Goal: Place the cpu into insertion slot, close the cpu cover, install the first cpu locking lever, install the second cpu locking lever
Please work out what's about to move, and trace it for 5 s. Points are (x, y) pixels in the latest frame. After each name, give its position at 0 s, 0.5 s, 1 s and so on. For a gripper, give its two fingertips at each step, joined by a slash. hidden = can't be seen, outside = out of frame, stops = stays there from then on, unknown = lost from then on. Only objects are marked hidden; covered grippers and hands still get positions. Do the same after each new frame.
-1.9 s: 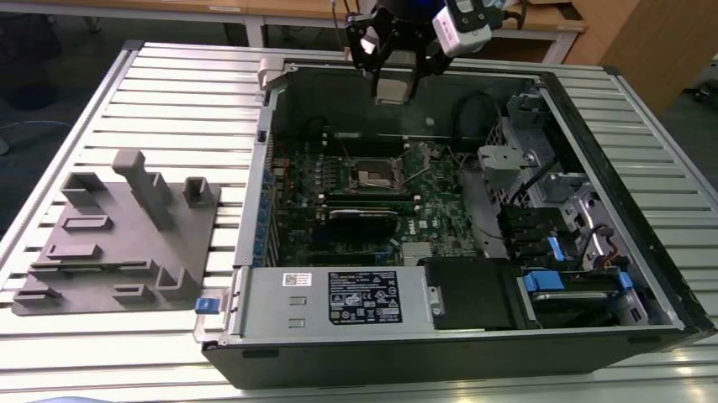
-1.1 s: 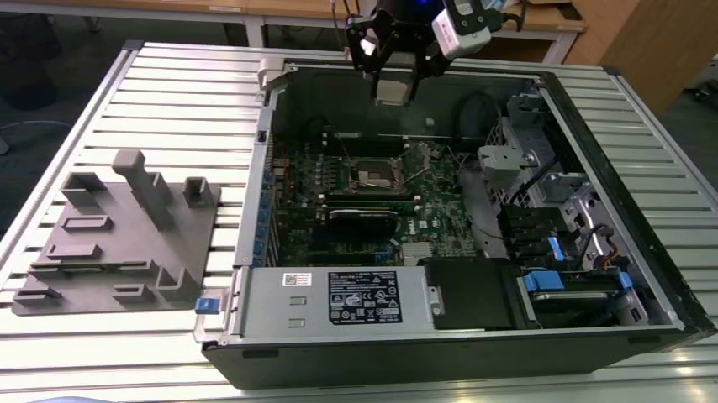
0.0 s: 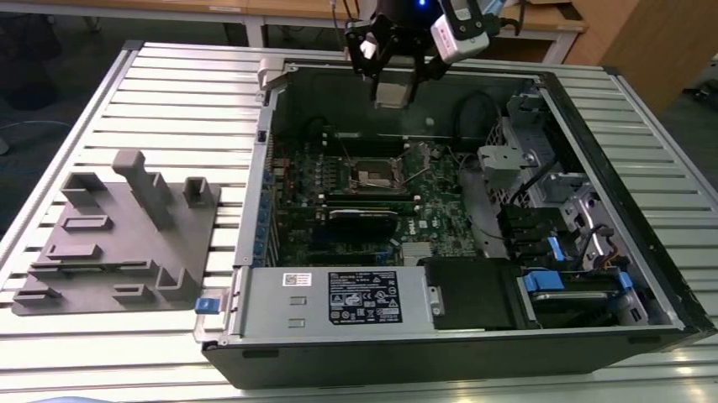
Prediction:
silver cpu chip: (390, 96) (390, 97) (390, 98) (390, 99) (390, 99) (390, 100) (389, 103) (389, 106) (388, 111) (386, 114) (384, 117)
gripper: (407, 98)/(375, 96) (407, 98)/(375, 96) (407, 100)/(375, 98) (407, 101)/(375, 99) (407, 102)/(374, 100) (407, 102)/(374, 100) (406, 104)/(374, 102) (405, 109)/(373, 107) (404, 114)/(373, 112) (403, 117)/(372, 115) (399, 118)/(368, 116)

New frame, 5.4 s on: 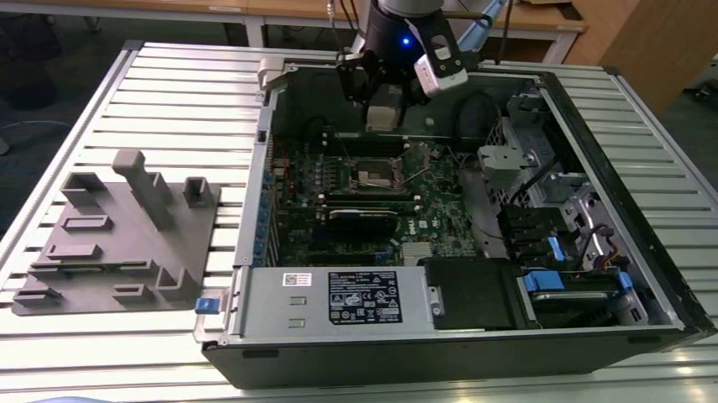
silver cpu chip: (381, 119) (381, 122) (380, 126) (380, 128) (381, 130) stops
gripper: (396, 121)/(366, 119) (396, 123)/(365, 122) (395, 126)/(365, 126) (395, 129)/(365, 129) (396, 130)/(366, 131) (396, 132)/(366, 132) (396, 132)/(367, 132) (397, 134)/(368, 132) stops

